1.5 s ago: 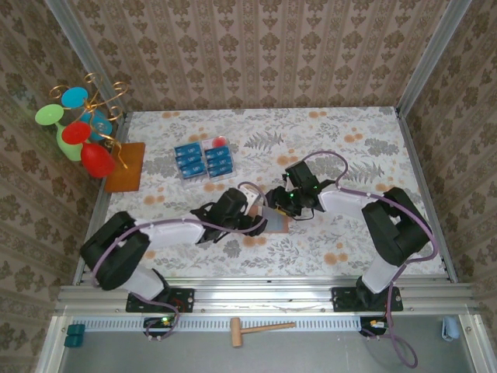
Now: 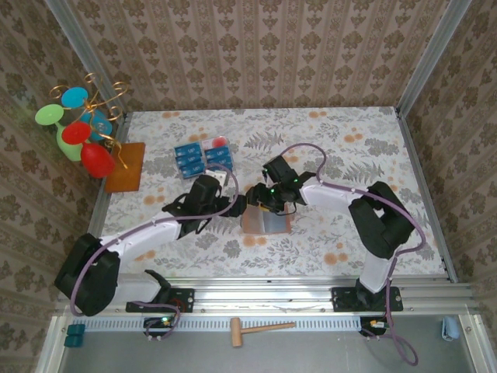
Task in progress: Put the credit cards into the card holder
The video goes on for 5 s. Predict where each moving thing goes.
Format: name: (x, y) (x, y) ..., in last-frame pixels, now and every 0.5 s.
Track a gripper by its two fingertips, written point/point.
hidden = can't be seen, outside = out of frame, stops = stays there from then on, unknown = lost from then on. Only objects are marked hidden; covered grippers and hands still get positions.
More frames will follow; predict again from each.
clear stand with blue cards: (205, 161) (206, 161) (206, 161) (213, 161) (247, 164) (280, 166) (287, 166) stops
blue credit card: (221, 171) (221, 171) (222, 171) (227, 172) (254, 179) (280, 185) (286, 186) stops
robot's left gripper: (217, 195)/(242, 199) (175, 162)/(200, 155) (162, 156)/(182, 145) (185, 144)/(203, 133) (237, 131)/(254, 123) (275, 130)/(292, 124) (223, 139)/(242, 132) (209, 188)/(231, 183) (204, 192)/(226, 186) stops
robot's right gripper: (247, 203)/(259, 207) (252, 198)/(264, 202) (260, 191)/(272, 195) (270, 190)/(282, 195) (291, 184)/(303, 190) (302, 190)/(314, 196) (286, 188)/(298, 191) (283, 180)/(291, 179) (283, 184)/(290, 182) stops

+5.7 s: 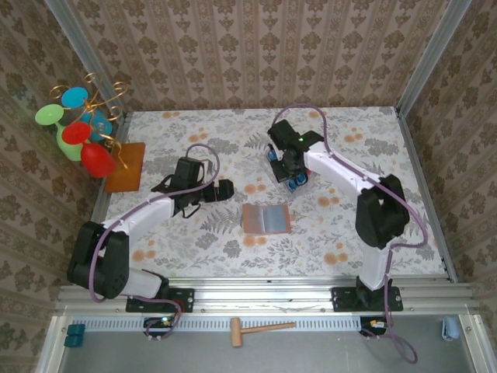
blue credit card: hidden (282, 197) (279, 202) (276, 207) (273, 211) (272, 212) (270, 214) stops
robot's left gripper: (207, 192)/(230, 189) (219, 198)/(244, 206) (226, 204)/(249, 216) (223, 204)/(247, 216) (221, 208)/(245, 220) (219, 211)/(243, 223) (219, 212)/(243, 224) (219, 211)/(243, 224) (218, 210)/(242, 222) (225, 205)/(249, 217) (224, 214)/(247, 226)
robot's right gripper: (284, 173)/(284, 173) (285, 198)/(285, 198) (285, 207)/(285, 207) (282, 210)/(282, 210) (277, 212)/(277, 212) (276, 214)/(276, 214) (275, 216)/(275, 216) stops

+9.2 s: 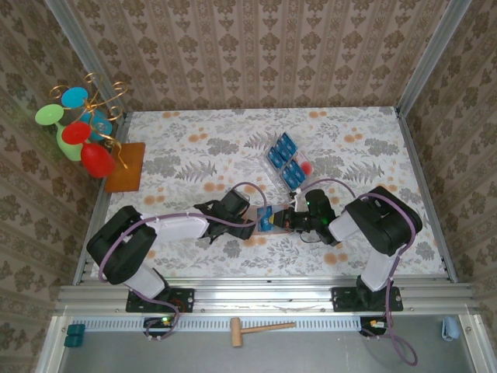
blue credit card: (265, 218) (265, 219) (265, 219) (266, 219) (266, 219) (262, 219) (257, 219) stops
robot's left gripper: (224, 215)/(248, 226) (224, 215)/(248, 226) (224, 214)/(248, 225) (223, 215)/(247, 226) (223, 215)/(247, 226) (223, 215)/(247, 226) (223, 215)/(247, 226) (208, 209)/(233, 215) (206, 218)/(231, 224) stops

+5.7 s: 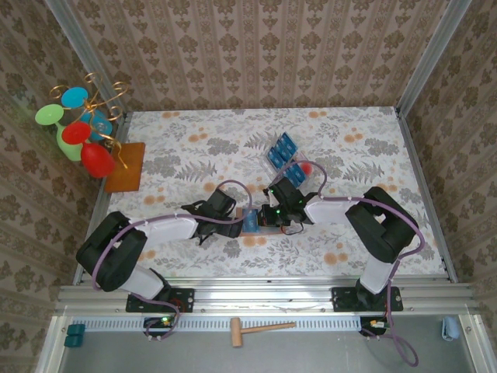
robot's left gripper: (211, 217)/(236, 225) (210, 217)/(235, 224) (203, 215)/(229, 220) (204, 218)/(230, 223) (205, 217)/(230, 223) (208, 217)/(234, 223) (210, 216)/(235, 223) (209, 216)/(234, 222) (198, 211)/(225, 214) (211, 210)/(236, 215) (218, 211)/(243, 217)
robot's right gripper: (259, 222)/(259, 222) (258, 221)/(258, 221) (260, 220)/(260, 220) (259, 222)/(259, 222) (259, 223)/(259, 223) (261, 226)/(261, 226) (258, 228)/(258, 228) (258, 228)/(258, 228) (265, 212)/(273, 212) (272, 209)/(281, 210) (268, 212)/(277, 214)

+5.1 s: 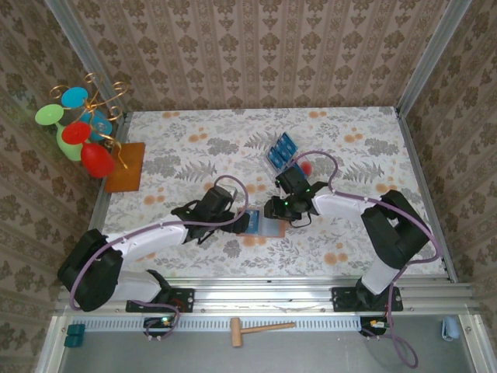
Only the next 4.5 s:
robot's left gripper: (219, 211)/(244, 218) (224, 215)/(249, 225) (222, 211)/(247, 221) (222, 209)/(248, 219) (224, 209)/(249, 219) (227, 211)/(251, 221) (231, 211)/(255, 223) (231, 222)/(253, 236) (241, 222)/(262, 237) (239, 222)/(260, 236)

